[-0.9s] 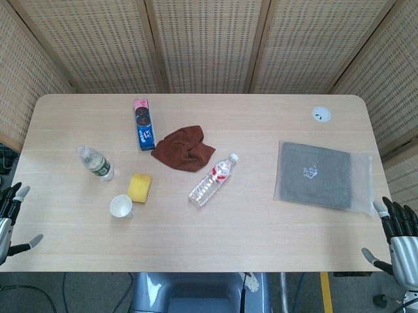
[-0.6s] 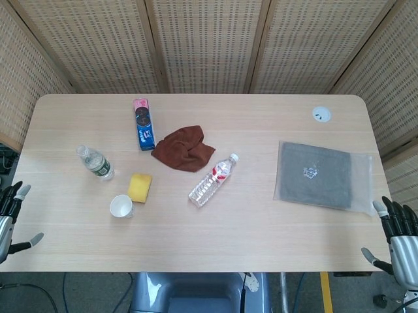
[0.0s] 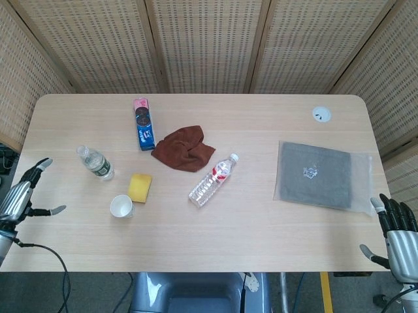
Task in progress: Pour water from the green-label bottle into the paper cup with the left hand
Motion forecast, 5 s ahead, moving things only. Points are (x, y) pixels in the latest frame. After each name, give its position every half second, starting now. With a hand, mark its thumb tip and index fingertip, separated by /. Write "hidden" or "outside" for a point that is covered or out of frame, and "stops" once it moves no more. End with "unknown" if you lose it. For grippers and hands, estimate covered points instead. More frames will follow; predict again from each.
green-label clear water bottle: (96, 164) (96, 164) (96, 164) (96, 164) (101, 160) (99, 159) (84, 158) (71, 169) (69, 181) (75, 187) (81, 189)
left robot hand: (65, 207)/(52, 159) (86, 181)/(70, 141) (95, 174)/(80, 137) (108, 171)/(93, 137) (112, 166)/(103, 140) (109, 165)/(110, 153) (94, 167)/(96, 154) (80, 180)/(82, 160) (73, 193)/(78, 168) (78, 200)/(85, 175) (83, 201)/(91, 177)

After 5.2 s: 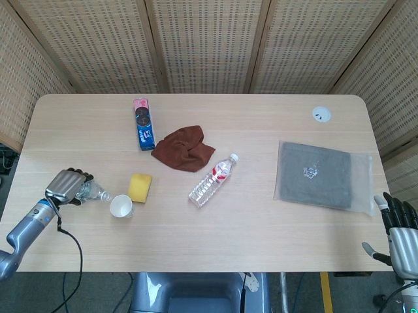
green-label clear water bottle: (82, 189) (85, 188) (85, 186) (84, 186) (83, 185) (79, 180) (81, 171) (91, 163) (101, 166) stops
left robot hand: (85, 201)/(93, 177) (87, 200)/(96, 178) (88, 200)/(98, 177) (87, 199)/(98, 176) (86, 198)/(97, 175) (84, 192)/(89, 169) (91, 181)/(89, 160) (101, 172)/(103, 158) (111, 172)/(111, 157) (114, 174)/(106, 147) (103, 179)/(89, 144)

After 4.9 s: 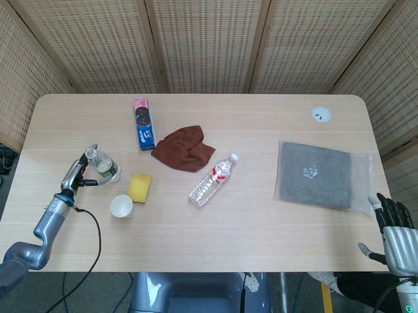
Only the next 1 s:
left robot hand: (110, 178)/(97, 145) (72, 183)/(55, 141) (44, 200)/(18, 156)

